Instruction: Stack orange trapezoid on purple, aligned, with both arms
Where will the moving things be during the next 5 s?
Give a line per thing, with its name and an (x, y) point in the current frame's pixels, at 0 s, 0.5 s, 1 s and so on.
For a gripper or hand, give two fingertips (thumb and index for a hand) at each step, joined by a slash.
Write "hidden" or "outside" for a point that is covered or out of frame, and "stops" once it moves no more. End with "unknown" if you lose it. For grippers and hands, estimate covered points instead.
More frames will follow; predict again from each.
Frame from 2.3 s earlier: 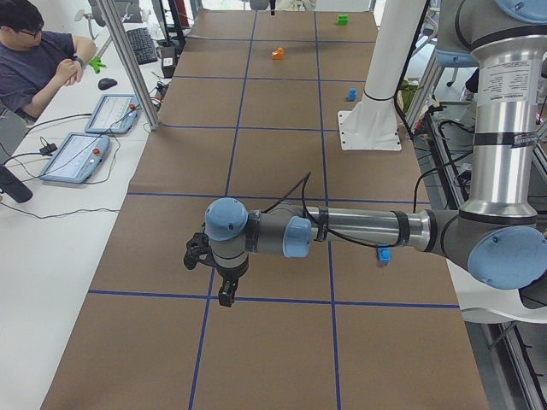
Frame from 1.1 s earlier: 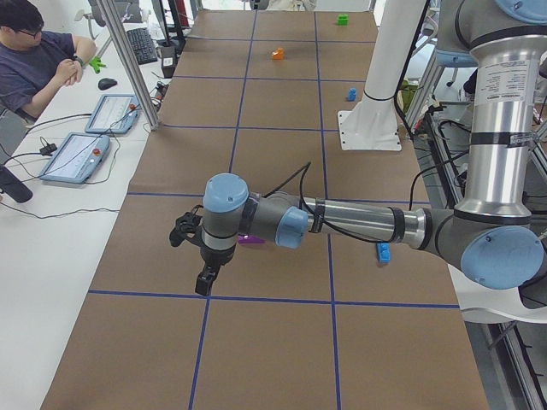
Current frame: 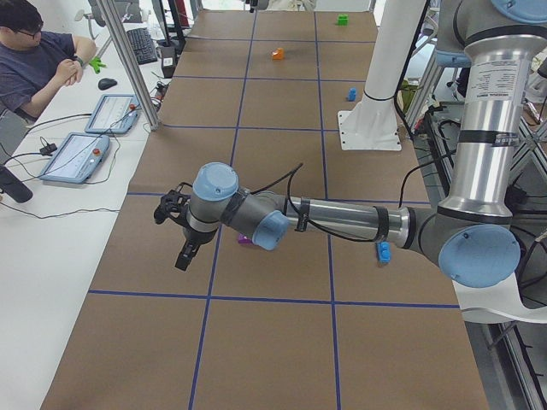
purple trapezoid block: (251, 237) (251, 237) (251, 237) (251, 237) (251, 237) (250, 223) (248, 199) (247, 176) (255, 148) (266, 126) (271, 126)
robot's left gripper: (184, 266)/(200, 240) (209, 242)/(217, 217) (235, 235)/(239, 212) (249, 239)/(253, 218) (254, 244)/(257, 225) (256, 243)/(258, 232) (253, 236)/(254, 228) (246, 193)/(248, 186) (262, 145)/(264, 139) (272, 128)/(273, 123) (281, 129)/(282, 124)
robot's right gripper: (252, 13)/(248, 5) (254, 24)/(249, 16) stops

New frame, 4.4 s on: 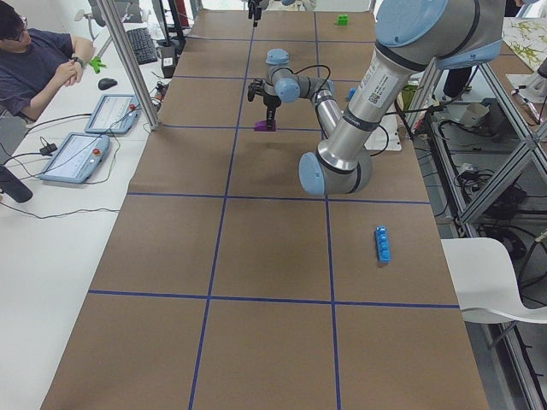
purple trapezoid block: (265, 126) (270, 126) (274, 126) stops
robot's left gripper: (269, 130)/(270, 125) (279, 128)/(280, 124) (283, 129)/(284, 124) (282, 130)/(283, 125) (282, 130)/(283, 125) (281, 128)/(283, 115) (281, 118)/(286, 105) (259, 146)/(270, 132) (242, 167)/(257, 153) stops
robot's right gripper: (255, 27)/(250, 20) (255, 28)/(251, 20) (255, 28)/(251, 20) (255, 28)/(251, 20) (255, 28)/(251, 20) (255, 28)/(251, 21) (261, 30)/(257, 23) (267, 39)/(266, 32) (274, 49)/(274, 42) (276, 55)/(276, 47) (278, 58)/(278, 52)

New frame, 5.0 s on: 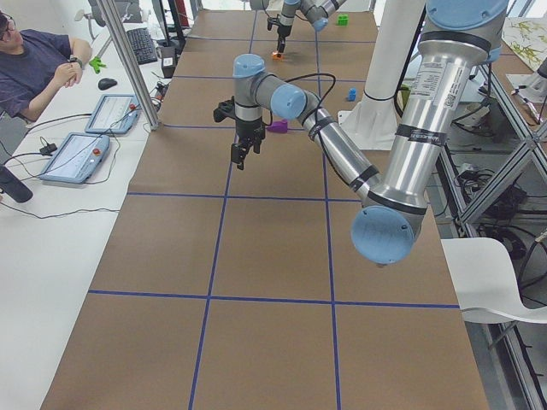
orange trapezoid block: (278, 54) (278, 55) (270, 59) (265, 66) (262, 74) (269, 91) (276, 109) (279, 115) stops
robot's left gripper: (241, 169)/(256, 154) (241, 170)/(256, 155) (236, 190)/(249, 173) (229, 230)/(244, 209) (238, 285)/(253, 256) (243, 293)/(258, 263) (243, 291)/(257, 260) (242, 291)/(256, 260) (240, 290)/(253, 259) stops
robot's right gripper: (278, 58)/(278, 52) (278, 58)/(278, 55) (271, 62)/(271, 59) (260, 65)/(260, 62) (262, 76)/(262, 72) (274, 93)/(274, 89) (279, 114)/(279, 109) (279, 118)/(280, 114) stops

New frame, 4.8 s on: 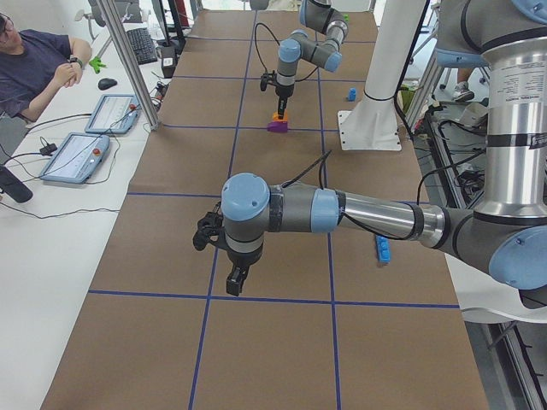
robot's right gripper: (280, 119)/(281, 115) (280, 119)/(281, 115) (281, 120)/(281, 115) (282, 121)/(282, 116) (282, 121)/(283, 117) (282, 121)/(282, 117) (281, 124)/(282, 119) (282, 125)/(282, 120) (282, 126)/(282, 114) (272, 116)/(272, 104) (249, 75)/(248, 65)

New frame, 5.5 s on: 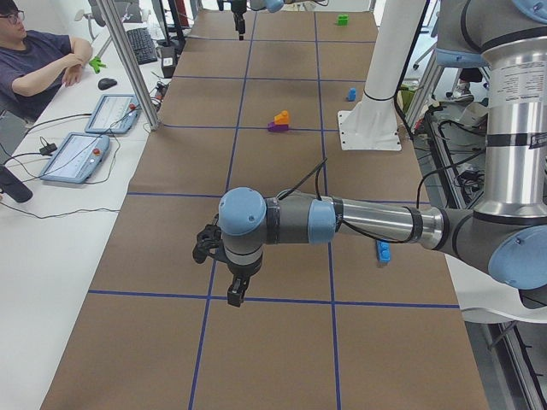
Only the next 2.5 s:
green-handled reacher stick: (109, 41) (108, 40) (107, 39) (105, 38) (96, 37) (57, 37)
hand on the left: (80, 64)/(85, 62) (83, 61)/(88, 59) (85, 58)/(90, 55) (87, 55)/(92, 51) (75, 51)/(81, 53) (52, 51)/(59, 57)
robot's right gripper: (242, 41)/(238, 32) (252, 17)/(247, 9) (273, 12)/(270, 5) (272, 7)/outside (272, 4)/outside (272, 2)/outside

